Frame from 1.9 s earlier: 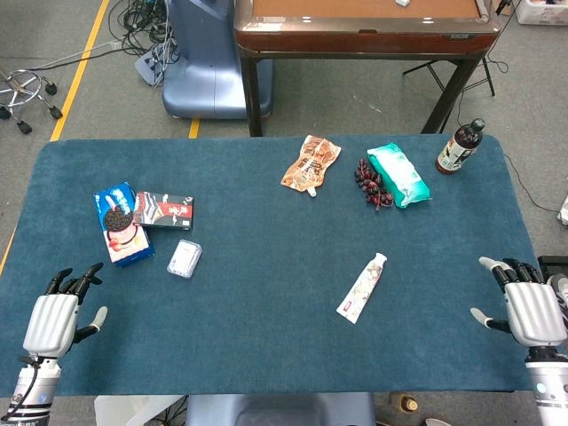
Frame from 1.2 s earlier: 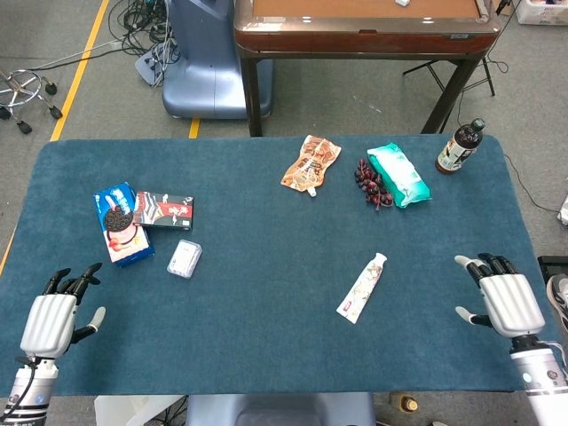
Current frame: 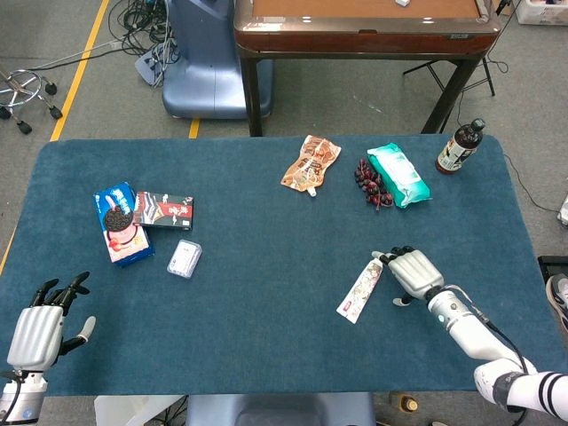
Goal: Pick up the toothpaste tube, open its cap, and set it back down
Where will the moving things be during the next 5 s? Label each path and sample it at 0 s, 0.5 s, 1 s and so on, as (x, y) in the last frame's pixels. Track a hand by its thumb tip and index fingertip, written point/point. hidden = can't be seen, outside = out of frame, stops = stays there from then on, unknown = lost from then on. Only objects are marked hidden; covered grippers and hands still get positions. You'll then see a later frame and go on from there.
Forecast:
white toothpaste tube: (362, 288) (360, 290) (353, 290) (351, 287) (354, 281) (356, 274) (355, 273) (355, 272) (356, 273) (357, 276) (353, 272)
left robot hand: (92, 319)/(88, 273) (92, 317)/(87, 272) (88, 318)/(83, 273) (87, 318)/(82, 273) (87, 319)/(82, 274) (84, 320)/(78, 275) (84, 321)/(79, 276) (82, 322)/(75, 277) (83, 320)/(75, 275) (86, 318)/(81, 273) (118, 308)/(127, 264)
right robot hand: (394, 301)/(373, 254) (369, 295)/(346, 247) (346, 305)/(317, 260) (343, 303)/(313, 258) (352, 292)/(324, 248) (353, 285)/(328, 244) (352, 290)/(334, 257) (347, 287)/(330, 258) (350, 284)/(336, 259) (350, 285)/(335, 263) (346, 280)/(330, 262)

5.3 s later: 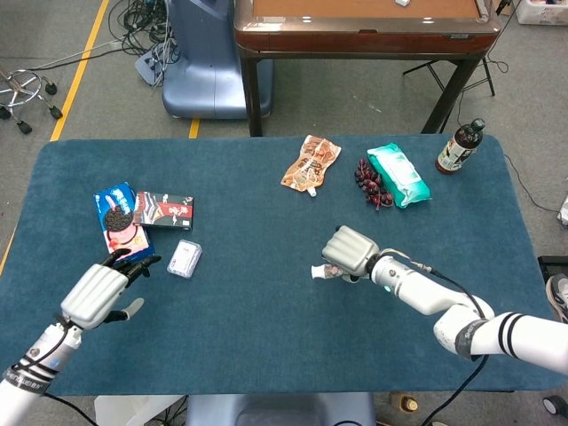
white toothpaste tube: (350, 269) (327, 259) (310, 262) (308, 264) (307, 266) (306, 267) (305, 268) (305, 269) (304, 271) (302, 271) (308, 267)
left robot hand: (142, 300)/(160, 257) (197, 296)/(231, 263) (222, 296)/(262, 267) (233, 296)/(272, 268) (231, 298)/(271, 270) (230, 300)/(271, 272) (231, 301)/(271, 274) (231, 302)/(270, 275) (230, 304)/(265, 279) (226, 304)/(261, 279) (209, 306)/(248, 276)
right robot hand: (343, 277)/(327, 260) (322, 268)/(304, 251) (305, 269)/(287, 252) (304, 272)/(284, 255) (301, 274)/(282, 256) (298, 274)/(280, 257) (297, 275)/(278, 258) (296, 276)/(278, 258) (295, 278)/(275, 259) (293, 278)/(275, 256) (305, 273)/(292, 252)

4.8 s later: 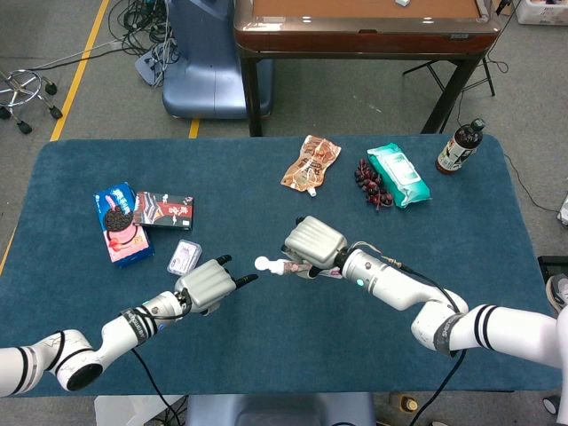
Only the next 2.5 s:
white toothpaste tube: (302, 268) (318, 264) (302, 263) (285, 263) stops
left robot hand: (218, 304)/(257, 276) (194, 308)/(233, 277) (189, 308)/(227, 275) (187, 309)/(225, 275) (154, 281)/(176, 237) (84, 276)/(82, 230)
right robot hand: (298, 273)/(283, 251) (315, 272)/(306, 254) (309, 269)/(292, 244) (303, 267)/(272, 228) (358, 249)/(333, 195) (442, 265)/(437, 223)

